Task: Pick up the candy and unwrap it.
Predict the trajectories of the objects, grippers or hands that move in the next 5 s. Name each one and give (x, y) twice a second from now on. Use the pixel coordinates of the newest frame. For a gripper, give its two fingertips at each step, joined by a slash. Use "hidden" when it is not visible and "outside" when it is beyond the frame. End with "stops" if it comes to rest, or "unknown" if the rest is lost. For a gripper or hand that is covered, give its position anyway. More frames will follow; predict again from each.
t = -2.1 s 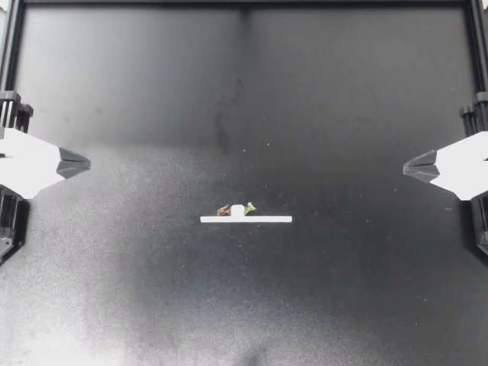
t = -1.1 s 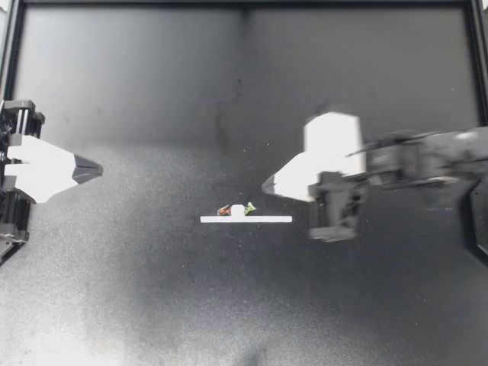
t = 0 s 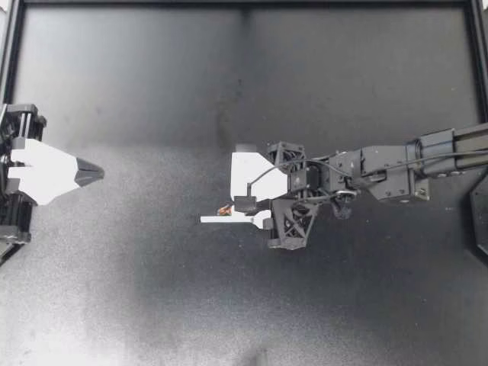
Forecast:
red, white and green candy wrapper: (237, 210) (237, 210) (231, 208) (228, 193) (228, 179) (228, 176) (228, 178) (228, 172) (226, 165) stops
robot's left gripper: (90, 167)/(90, 170) (90, 166)/(89, 169) (95, 168)/(94, 171) (129, 156)/(127, 194) (188, 153)/(187, 198) (199, 153)/(199, 197) (204, 171)/(204, 178) (192, 170)/(192, 170) (197, 165)/(197, 165) (189, 161)/(189, 161) (193, 160)/(193, 160)
robot's right gripper: (254, 223)/(254, 187) (252, 217)/(252, 196) (249, 204)/(249, 204) (255, 182)/(255, 182) (252, 172)/(252, 172) (251, 171)/(251, 171) (251, 171)/(251, 171) (258, 170)/(258, 170) (244, 166)/(244, 166) (256, 166)/(256, 166) (247, 166)/(247, 166)

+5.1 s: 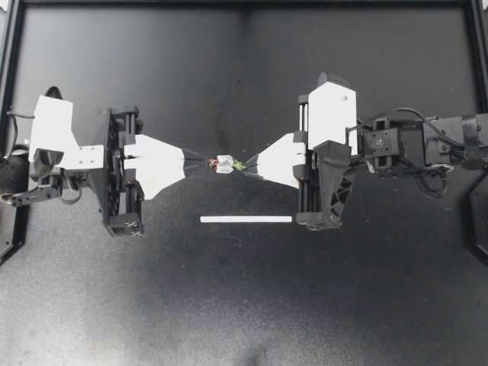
red, white and green candy wrapper: (225, 164) (224, 168) (223, 169) (222, 171) (218, 177) (220, 178) (222, 179) (224, 178) (229, 176) (234, 169) (241, 163)
white oval candy: hidden hidden hidden hidden hidden hidden hidden hidden hidden (210, 278) (185, 341)
robot's left gripper: (193, 160)/(193, 160) (190, 162)/(190, 162) (190, 166)/(190, 166) (190, 169)/(190, 169) (190, 170)/(190, 170) (188, 169)/(188, 174) (200, 146)/(203, 193) (214, 142)/(219, 187) (213, 133)/(221, 175) (203, 132)/(213, 172) (197, 142)/(200, 159)
robot's right gripper: (248, 168)/(248, 167) (251, 188)/(253, 141) (232, 187)/(234, 139) (222, 187)/(225, 143) (224, 169)/(224, 163) (226, 168)/(226, 168) (232, 168)/(232, 167) (232, 176)/(232, 175) (237, 186)/(237, 185) (245, 166)/(246, 166) (250, 163)/(250, 162)

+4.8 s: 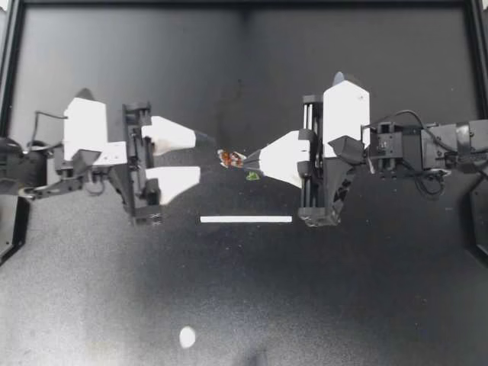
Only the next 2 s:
red, white and green candy wrapper: (239, 164) (245, 162) (256, 168) (278, 194) (286, 190)
white oval candy: (187, 337) (181, 346) stops
robot's left gripper: (202, 138)/(206, 168) (193, 146)/(194, 154) (192, 146)/(193, 154) (192, 145)/(192, 154) (188, 144)/(189, 152)
robot's right gripper: (250, 163)/(250, 162) (256, 161)/(256, 160) (266, 166)/(266, 157) (270, 177)/(272, 141) (278, 172)/(279, 135)

